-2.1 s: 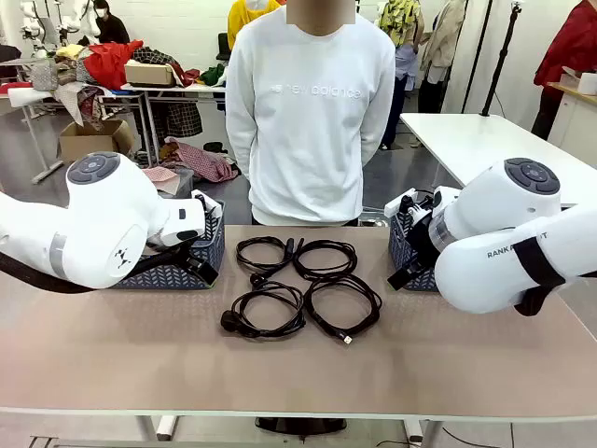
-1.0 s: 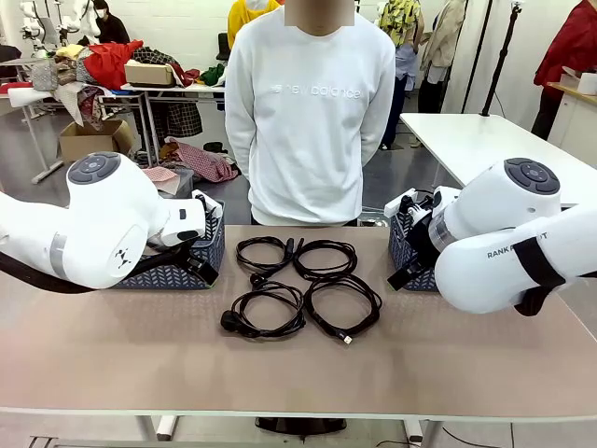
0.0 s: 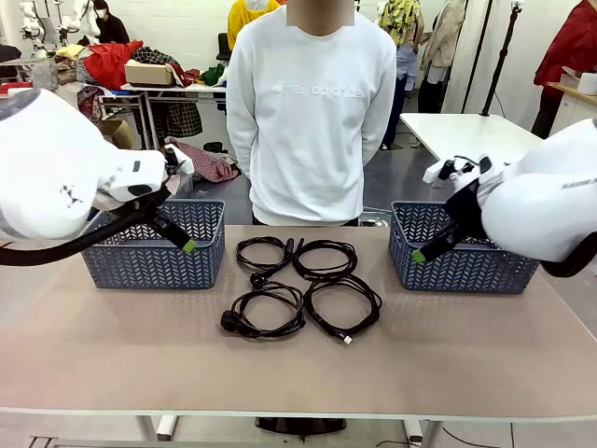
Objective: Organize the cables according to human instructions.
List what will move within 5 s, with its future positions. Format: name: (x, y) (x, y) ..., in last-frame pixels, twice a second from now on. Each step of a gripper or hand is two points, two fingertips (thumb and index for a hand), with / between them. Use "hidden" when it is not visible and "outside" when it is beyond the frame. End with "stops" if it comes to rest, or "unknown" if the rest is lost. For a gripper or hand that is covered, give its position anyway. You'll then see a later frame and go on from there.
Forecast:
hand on the left: outside outside outside outside (251, 222)/(246, 230) (219, 208)/(210, 223) (180, 196)/(166, 220) (182, 200)/(169, 223) (185, 201)/(172, 225) (186, 201)/(173, 225) outside
robot's left gripper: (190, 249)/(166, 226) (169, 237)/(150, 214) (169, 231)/(150, 210) (167, 232)/(148, 210) (167, 232)/(149, 210) (167, 232)/(149, 210) (167, 232)/(149, 210) (167, 232)/(149, 210) (168, 232)/(149, 210) (202, 252)/(193, 220) (229, 289)/(231, 255)
robot's right gripper: (441, 238)/(416, 256) (465, 224)/(444, 241) stops

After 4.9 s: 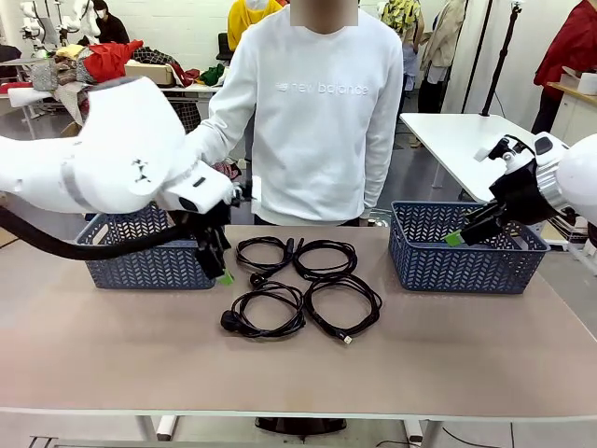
coiled black power cable with plug: (265, 311) (265, 311) (265, 311) (265, 311) (265, 311) (265, 311) (265, 311) (265, 311) (265, 314) (263, 307) (261, 268)
robot's left gripper: (226, 279)/(226, 245) (236, 310)/(240, 276) (236, 311)/(241, 276) (242, 320)/(247, 285) (253, 340)/(262, 304) (255, 348)/(264, 311) (257, 353)/(267, 317) (260, 349)/(266, 325) (264, 343)/(266, 336) (263, 335)/(264, 331) (261, 291)/(262, 285)

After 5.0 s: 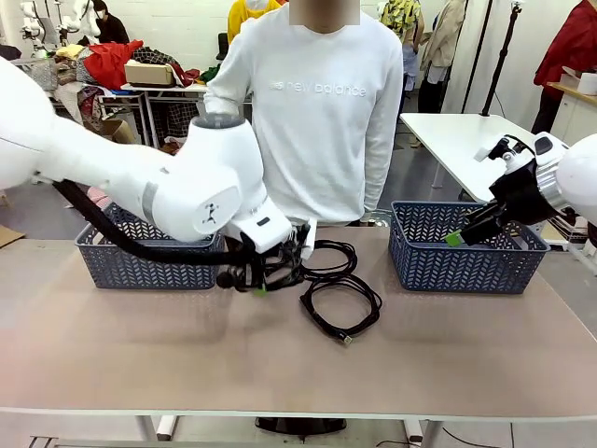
coiled black power cable with plug: (261, 268) (242, 199) (202, 180) (198, 181) (194, 185) (181, 190) (169, 197) (165, 211) (167, 233) (170, 255) (170, 255)
robot's left gripper: (261, 291)/(262, 285) (244, 226)/(245, 220) (205, 199)/(205, 194) (198, 200)/(198, 195) (199, 203)/(199, 198) (182, 206)/(183, 201) (168, 214)/(169, 209) (161, 224)/(162, 219) (161, 229)/(162, 224) (158, 232)/(161, 217) (154, 237)/(160, 211)

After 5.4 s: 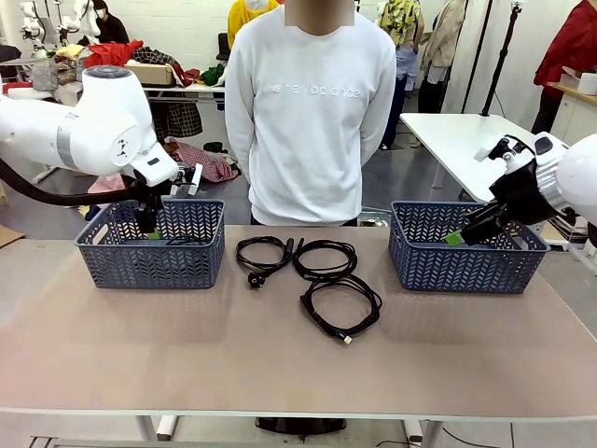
hand on the right: outside outside outside outside outside outside outside (366, 221)/(374, 228) (402, 201)/(414, 214) (438, 182)/(452, 201) (438, 187)/(451, 207)
robot's left gripper: (153, 238)/(160, 209) (155, 238)/(161, 209) (178, 234)/(178, 205) (214, 249)/(210, 221) (222, 264)/(220, 233) stops

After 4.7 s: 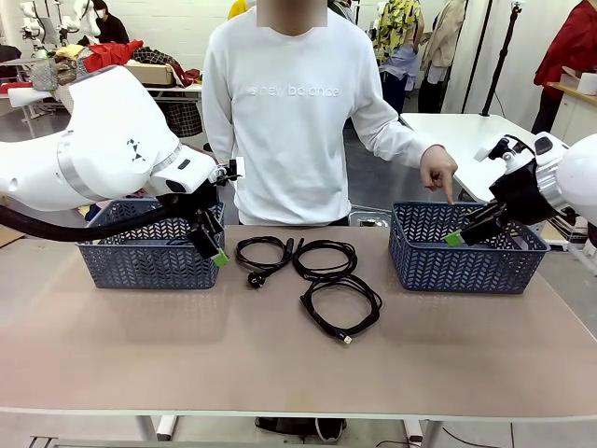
hand on the right: (437, 185)/(451, 204) (438, 189)/(451, 209) (442, 191)/(453, 211) (442, 191)/(453, 211) (442, 190)/(453, 210) (442, 189)/(453, 210) outside (439, 185)/(449, 203) (415, 171)/(418, 178) outside outside
robot's right gripper: (468, 223)/(448, 241) (467, 223)/(447, 241) (438, 241)/(416, 259) (402, 259)/(378, 277) (390, 263)/(366, 282) (389, 264)/(365, 282) (370, 280)/(344, 295) (341, 299)/(315, 314) (336, 308)/(311, 326) (333, 309)/(308, 328) (330, 315)/(309, 331)

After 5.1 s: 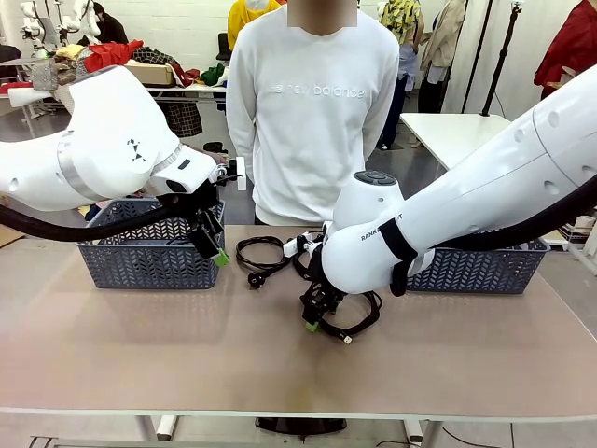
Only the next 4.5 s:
coiled black cable with silver connector: (342, 308) (342, 306) (332, 302) (340, 277) (372, 238) (405, 210) (415, 202) (422, 201) (441, 200) (455, 203)
robot's right gripper: (328, 316)/(310, 330) (321, 318)/(314, 323) (314, 323)/(311, 325) (326, 297)/(323, 301) (366, 262)/(366, 266) (414, 226)/(414, 230) (416, 223)/(417, 227) (418, 224)/(419, 227) (444, 217)/(444, 220) (458, 222)/(459, 226)

